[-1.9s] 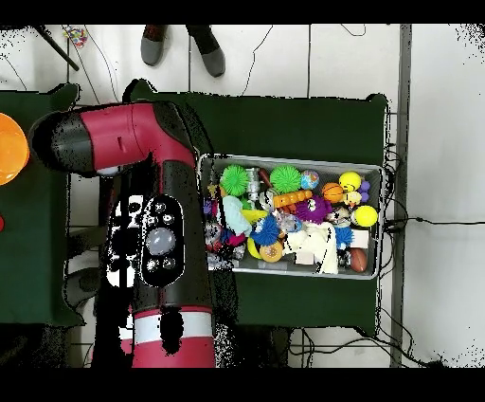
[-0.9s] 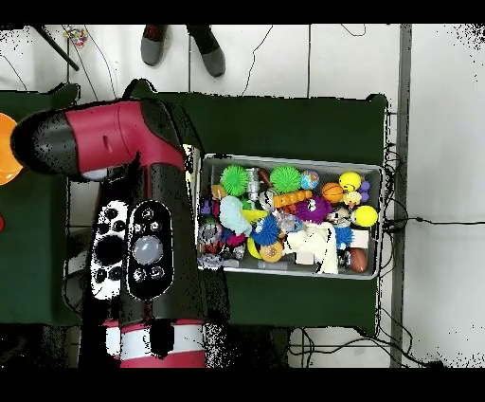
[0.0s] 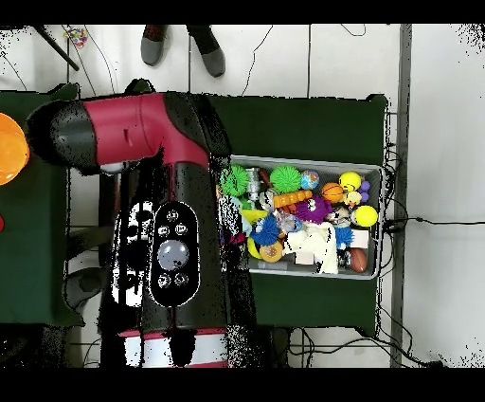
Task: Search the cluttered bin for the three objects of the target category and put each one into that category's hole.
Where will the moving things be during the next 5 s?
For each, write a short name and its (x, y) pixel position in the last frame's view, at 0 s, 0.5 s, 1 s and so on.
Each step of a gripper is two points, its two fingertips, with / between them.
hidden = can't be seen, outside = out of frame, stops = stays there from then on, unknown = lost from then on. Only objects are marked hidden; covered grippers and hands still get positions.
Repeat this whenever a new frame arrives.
gripper: (141, 132)/(160, 132) (169, 123)/(187, 125) (180, 121)/(200, 123) (161, 113)/(180, 114) (147, 115)/(165, 115) (153, 121)/(170, 121) (163, 127)/(179, 127) (167, 140)/(183, 140) (163, 160)/(180, 160) (144, 169)/(161, 168) (149, 178)/(165, 177)

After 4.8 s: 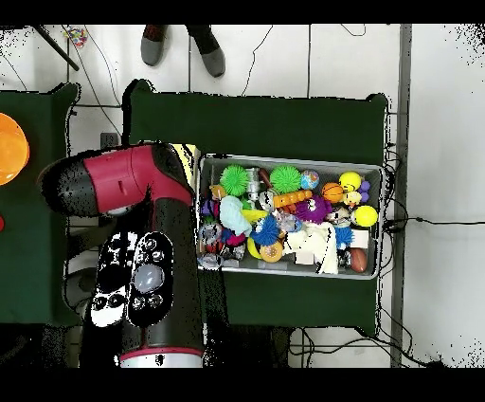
gripper: (144, 173)/(160, 171) (154, 183)/(169, 182) (153, 180)/(168, 179) (153, 181)/(168, 180) (151, 179)/(166, 177) (142, 158)/(157, 157) (146, 148)/(146, 148) (158, 137)/(158, 137) (159, 128)/(159, 128) (113, 112)/(113, 112) (39, 92)/(39, 92)

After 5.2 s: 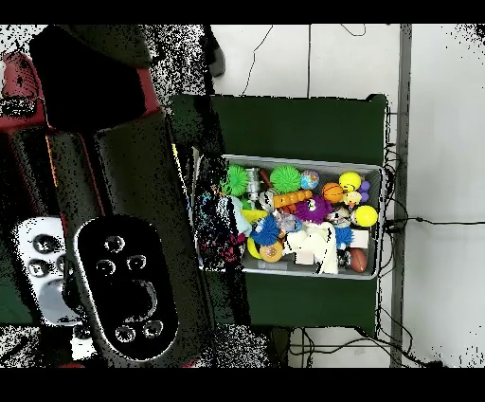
gripper: (37, 77)/(37, 77) (47, 60)/(47, 60) (82, 59)/(82, 59) (81, 102)/(81, 102) (104, 109)/(104, 109) (190, 103)/(190, 103) (245, 106)/(245, 106) (279, 97)/(279, 97) (327, 86)/(327, 86) (359, 85)/(359, 85) (373, 82)/(373, 82)

